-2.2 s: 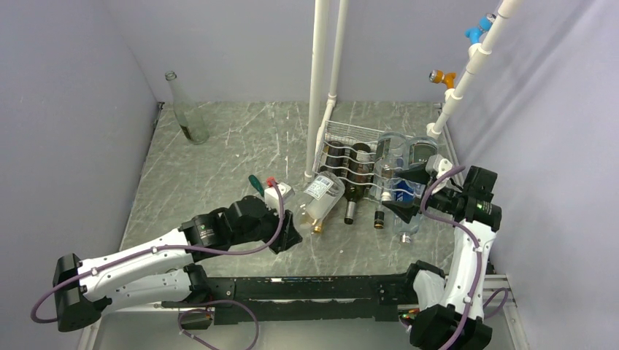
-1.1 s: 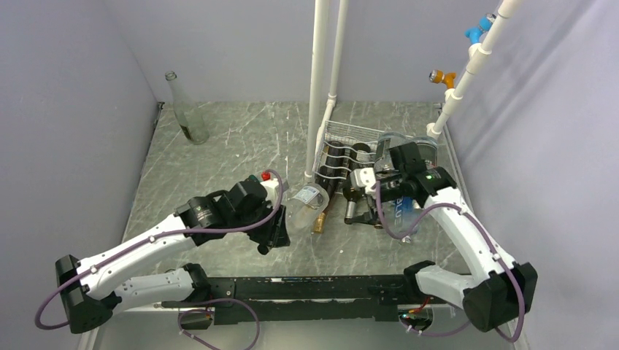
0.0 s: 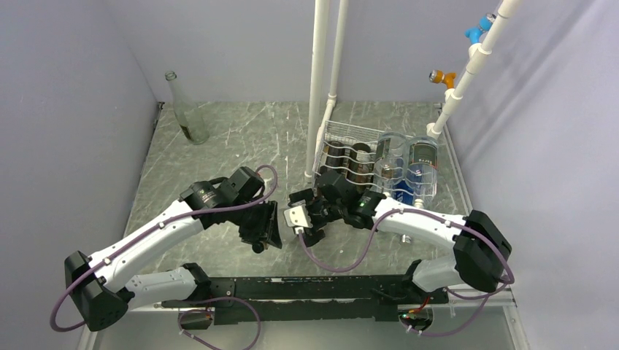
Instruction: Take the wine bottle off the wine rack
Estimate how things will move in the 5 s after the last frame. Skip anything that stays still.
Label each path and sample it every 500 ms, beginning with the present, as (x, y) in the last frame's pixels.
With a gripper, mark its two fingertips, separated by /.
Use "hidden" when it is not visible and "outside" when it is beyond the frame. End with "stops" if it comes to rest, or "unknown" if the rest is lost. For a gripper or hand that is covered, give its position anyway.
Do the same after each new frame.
robot's left gripper: (270, 246)/(281, 245) (270, 246)/(281, 245) (271, 244)/(284, 241) (274, 236)/(292, 232) (278, 228)/(297, 225) (279, 218)/(298, 220) (268, 206)/(285, 219) (270, 199)/(285, 218) (273, 196)/(287, 221) (288, 200)/(299, 223) (295, 203)/(300, 213)
robot's right gripper: (298, 235)/(288, 206) (297, 240)/(288, 212) (296, 240)/(287, 211) (297, 238)/(289, 210) (300, 239)/(292, 211) (304, 244)/(295, 218) (305, 243)/(296, 216) (314, 234)/(304, 206) (336, 224)/(328, 192) stops

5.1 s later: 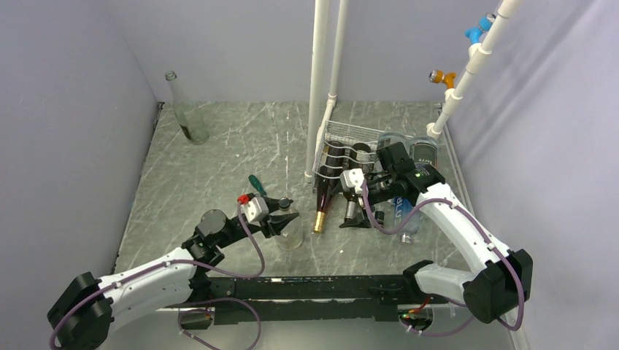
clear glass bottle with black cap: (288, 229) (283, 219) (277, 206) (263, 189) (248, 174) (240, 158) (233, 146) (229, 133) (224, 120) stops
robot's left gripper: (293, 203)/(298, 212) (287, 196)/(292, 204) (276, 176)/(283, 183) (257, 157)/(266, 161) (239, 144)/(248, 146) (230, 125)/(239, 128) (226, 113)/(235, 115) (222, 103)/(230, 105) (218, 90)/(227, 91) (216, 88)/(225, 90) (210, 87)/(224, 89)

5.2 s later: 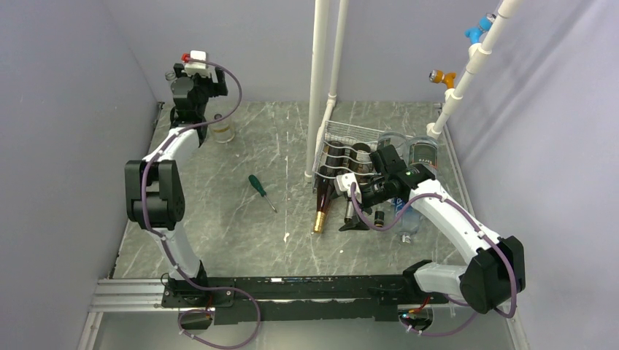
robot's left gripper: (197, 71)/(223, 73) (188, 70)/(218, 71) (198, 91)/(226, 93) (195, 124)/(224, 127) (208, 151)/(234, 156) (223, 166)/(247, 175) (228, 169)/(250, 178) (231, 172)/(252, 181) stops
robot's right gripper: (339, 230)/(331, 199) (339, 229)/(331, 199) (341, 226)/(333, 196) (345, 220)/(340, 189) (354, 206)/(355, 175) (363, 198)/(369, 168) (367, 196)/(374, 166) (376, 185)/(392, 160) (381, 177)/(406, 168) (379, 179)/(402, 187) (379, 178)/(397, 187)

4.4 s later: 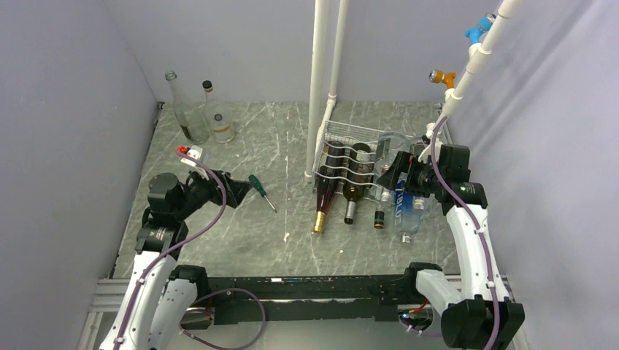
clear glass bottle with silver cap: (390, 162) (390, 162) (390, 162) (390, 162) (390, 163) (389, 164) (383, 165) (375, 167) (369, 166) (366, 166) (359, 172)
robot's right gripper: (379, 180)/(402, 186) (380, 178)/(398, 187) (377, 180)/(393, 189) (377, 180)/(390, 188) (379, 185)/(386, 189) (379, 188)/(386, 193) (380, 186)/(386, 192) (377, 183)/(381, 189) (376, 182)/(379, 188) (375, 183)/(378, 189) (372, 190)/(375, 195)

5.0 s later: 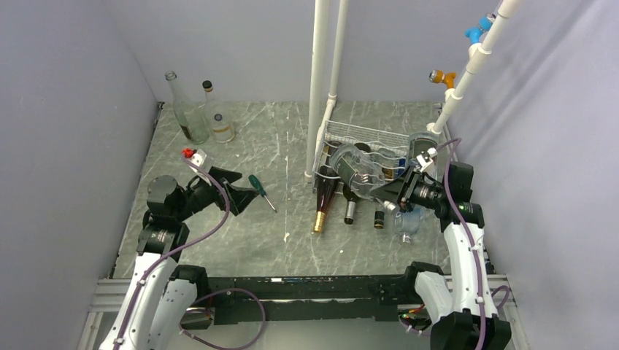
clear glass bottle with silver cap: (359, 173) (334, 191) (318, 201) (310, 205) (306, 207) (306, 208) (305, 210) (304, 211) (302, 212) stops
robot's left gripper: (241, 175)/(259, 190) (259, 182)/(272, 204) (277, 192)/(286, 225) (302, 204)/(307, 237) (302, 198)/(310, 228) (305, 200)/(314, 229) (301, 202)/(310, 229) (299, 201)/(309, 228) (295, 201)/(307, 226) (292, 200)/(305, 224) (289, 201)/(303, 225)
robot's right gripper: (371, 191)/(374, 196) (351, 209)/(354, 212) (337, 209)/(342, 211) (325, 212)/(331, 212) (321, 216)/(327, 216) (319, 217)/(326, 216) (317, 217)/(324, 215) (317, 217)/(324, 215) (315, 212)/(323, 210) (309, 209)/(319, 205) (304, 208)/(314, 201)

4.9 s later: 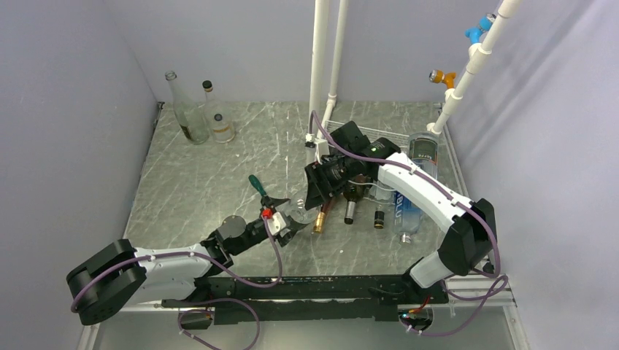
robot's left gripper: (290, 201)/(303, 225) (286, 206)/(299, 230) (281, 201)/(298, 227) (280, 204)/(297, 227) (279, 197)/(297, 217) (278, 197)/(296, 219) (294, 194)/(307, 223) (302, 190)/(315, 213) (306, 189)/(314, 201) (307, 191)/(313, 199) (296, 188)/(302, 195)
robot's right gripper: (305, 208)/(315, 201) (300, 207)/(311, 197) (316, 198)/(322, 182) (360, 198)/(363, 175) (368, 196)/(377, 172) stops

